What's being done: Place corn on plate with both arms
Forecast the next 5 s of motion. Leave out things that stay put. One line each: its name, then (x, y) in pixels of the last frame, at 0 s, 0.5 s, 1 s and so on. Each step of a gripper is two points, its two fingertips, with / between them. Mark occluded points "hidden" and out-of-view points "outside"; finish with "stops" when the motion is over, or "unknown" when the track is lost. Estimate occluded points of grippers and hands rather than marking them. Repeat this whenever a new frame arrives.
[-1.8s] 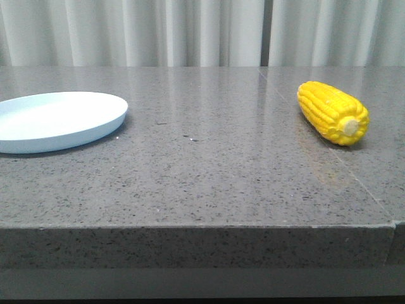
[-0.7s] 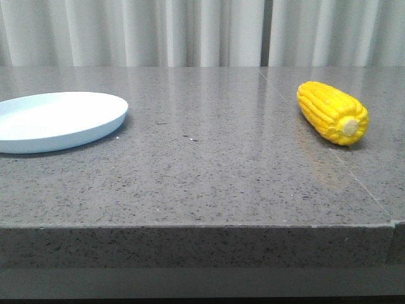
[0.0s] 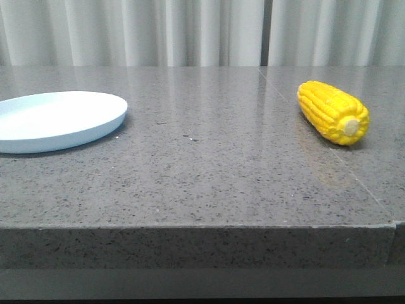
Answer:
light blue plate: (48, 122) (48, 122) (48, 122) (48, 122) (48, 122) (48, 122) (48, 122) (48, 122) (57, 123) (125, 82) (168, 94)
robot's left gripper: outside outside outside outside outside outside outside outside outside (46, 5)/(47, 5) (114, 62)/(115, 61)

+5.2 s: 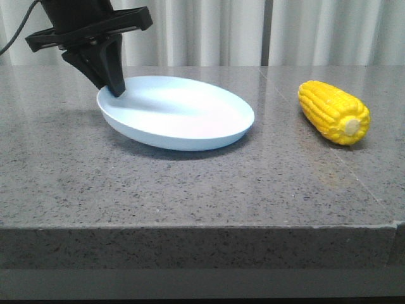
light blue plate: (176, 113) (178, 124) stops
yellow corn cob: (333, 113) (333, 113) (333, 113) (333, 113) (333, 113) (333, 113) (291, 95) (240, 74) (203, 81) (191, 108) (189, 108)
robot's left gripper: (115, 66)/(117, 66) (81, 29)/(103, 28) outside outside stops
robot's right gripper: outside outside outside outside outside outside (317, 98)/(367, 113) (287, 30)/(320, 38) (182, 86)/(216, 86) (163, 91)/(214, 94) (184, 36)/(200, 38)

